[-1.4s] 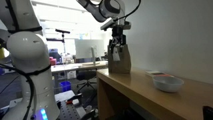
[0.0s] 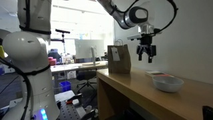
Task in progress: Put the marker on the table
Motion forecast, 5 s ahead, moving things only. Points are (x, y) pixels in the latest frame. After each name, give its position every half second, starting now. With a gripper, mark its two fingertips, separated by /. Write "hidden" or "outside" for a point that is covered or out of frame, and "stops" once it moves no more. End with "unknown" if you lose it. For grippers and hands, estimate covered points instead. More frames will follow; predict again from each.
white marker with green cap: hidden hidden hidden hidden hidden hidden (167, 76) (166, 68) (168, 72) (166, 82) (165, 88)
gripper: (150, 63)/(140, 61) (163, 72)/(152, 69) (169, 80)/(159, 75) (169, 84)/(160, 79) (170, 89)/(163, 84) (164, 88)/(162, 86) (170, 78)/(168, 76) (167, 71)/(164, 70) (168, 76)/(166, 75) (166, 87)/(165, 85) (164, 90)/(163, 88)

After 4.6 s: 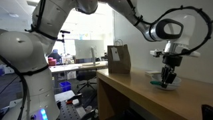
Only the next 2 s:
white marker with green cap: (165, 84) (165, 90) (164, 95) stops
gripper: (164, 88)/(163, 87) (164, 90)/(163, 87) (166, 86)/(163, 81) (163, 66)/(157, 63) (155, 61)/(149, 60)

